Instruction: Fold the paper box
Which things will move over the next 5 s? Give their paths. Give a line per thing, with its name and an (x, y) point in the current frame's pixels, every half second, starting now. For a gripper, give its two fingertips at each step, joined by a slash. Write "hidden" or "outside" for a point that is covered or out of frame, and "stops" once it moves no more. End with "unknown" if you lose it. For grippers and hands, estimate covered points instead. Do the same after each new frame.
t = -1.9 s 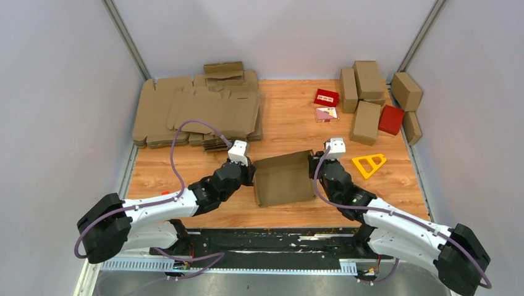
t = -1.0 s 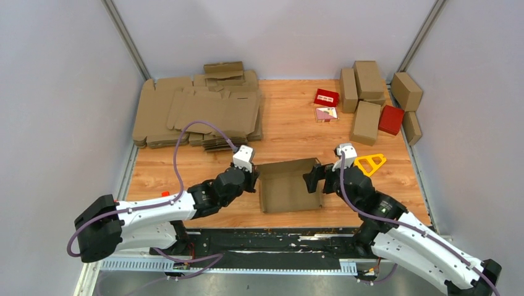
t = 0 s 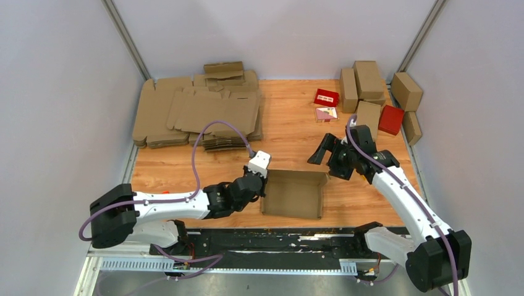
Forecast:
robot's left gripper: (267, 175)/(267, 175) (268, 176)/(268, 176) (269, 176)/(269, 176) (271, 181)/(271, 181) (265, 194)/(277, 202) (254, 188)/(267, 195) (256, 185)/(267, 190) (254, 186)/(265, 191) (247, 179)/(265, 187) (251, 186)/(268, 194) (248, 174)/(265, 180)
robot's right gripper: (309, 161)/(328, 172) (311, 176)/(329, 189) (310, 178)/(320, 188) (314, 182)/(322, 190) (318, 186)/(325, 190) (318, 186)/(325, 189) (317, 187)/(328, 191) (314, 181)/(335, 187) (320, 184)/(340, 193) (315, 197)/(328, 204) (316, 199)/(321, 201)

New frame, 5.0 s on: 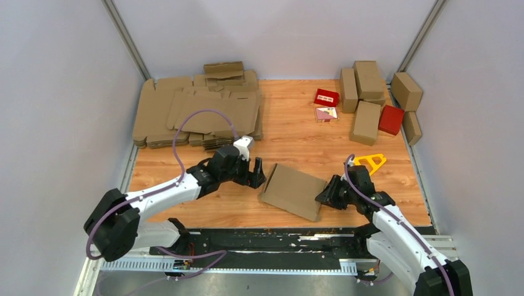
brown cardboard box: (293, 192) (291, 191) (290, 189) (289, 188) (291, 186) (292, 186) (292, 185) (292, 182) (292, 175) (297, 182) (291, 188)
robot's left gripper: (248, 173)/(265, 179) (265, 179)/(271, 181) (270, 178)/(271, 179) (269, 177)/(270, 178) (269, 171)/(273, 173) (261, 164)/(271, 169) (250, 191)/(250, 191) (255, 203)/(255, 203) (264, 198)/(264, 198) (279, 187)/(279, 187) (263, 193)/(263, 193)
robot's right gripper: (316, 199)/(321, 201) (316, 197)/(320, 199) (314, 197)/(317, 198) (311, 196)/(316, 197) (305, 194)/(320, 195) (301, 187)/(322, 187) (304, 168)/(305, 168) (301, 164)/(302, 164) (299, 163)/(300, 163) (301, 164)/(301, 164) (301, 170)/(313, 169)

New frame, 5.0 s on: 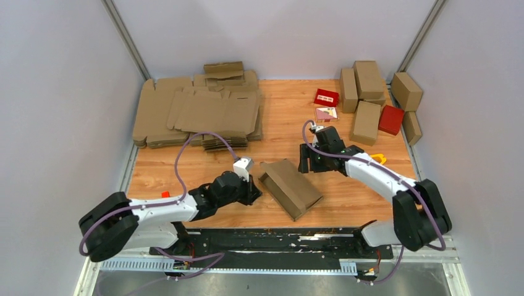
brown cardboard box: (291, 189) (290, 189) (288, 190) (289, 188) (289, 186) (289, 181) (291, 174) (289, 174) (287, 179) (286, 184) (285, 185)
robot's left gripper: (261, 192)/(261, 192) (250, 195)/(250, 195) (254, 199)/(255, 199) (255, 199)/(255, 199) (257, 200)/(257, 200) (266, 197)/(266, 197) (278, 187)/(278, 187) (286, 180)/(286, 180) (283, 185)/(283, 185) (278, 188)/(278, 188) (278, 186)/(278, 186)
robot's right gripper: (299, 169)/(314, 168) (285, 186)/(306, 179) (286, 184)/(306, 176) (299, 176)/(303, 175) (305, 175)/(306, 175) (304, 170)/(305, 170) (305, 177)/(306, 177) (299, 182)/(300, 181) (297, 187)/(299, 186) (293, 192)/(299, 190) (294, 186)/(302, 185)

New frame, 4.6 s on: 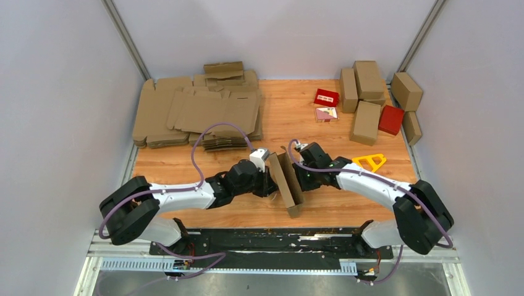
robot's right gripper: (294, 190)/(301, 188) (293, 186)/(302, 184) (292, 184)/(304, 182) (294, 185)/(308, 185) (295, 189)/(308, 190) (287, 185)/(299, 187) (288, 183)/(300, 184) (293, 183)/(306, 184) (296, 175)/(306, 178) (294, 172)/(302, 175) (287, 179)/(298, 181)

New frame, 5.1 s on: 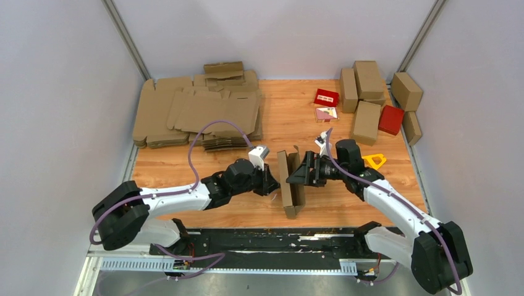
brown cardboard box: (291, 182) (297, 183) (302, 184) (303, 183) (304, 183) (291, 188) (288, 190) stops
robot's left gripper: (280, 185)/(280, 185) (288, 185)/(288, 185) (288, 184)/(288, 184) (293, 185)/(293, 185) (280, 174)/(281, 175) (249, 152)/(261, 157) (257, 153)/(264, 159) (262, 157)/(265, 161) (256, 153)/(262, 158) (259, 159)/(264, 163) (258, 159)/(263, 163)
robot's right gripper: (286, 180)/(298, 182) (290, 183)/(304, 183) (295, 182)/(310, 181) (297, 185)/(310, 183) (303, 183)/(309, 182) (288, 188)/(293, 184) (288, 191)/(293, 186) (283, 191)/(288, 186) stops

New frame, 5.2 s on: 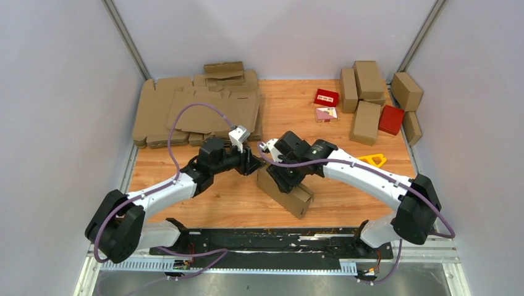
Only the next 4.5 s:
robot's left gripper: (259, 159)/(264, 163) (256, 160)/(264, 166) (249, 156)/(260, 165) (245, 153)/(258, 165) (243, 152)/(257, 163) (243, 148)/(258, 159) (254, 152)/(264, 165) (260, 157)/(267, 166) (261, 157)/(267, 165) (265, 162)/(268, 165)

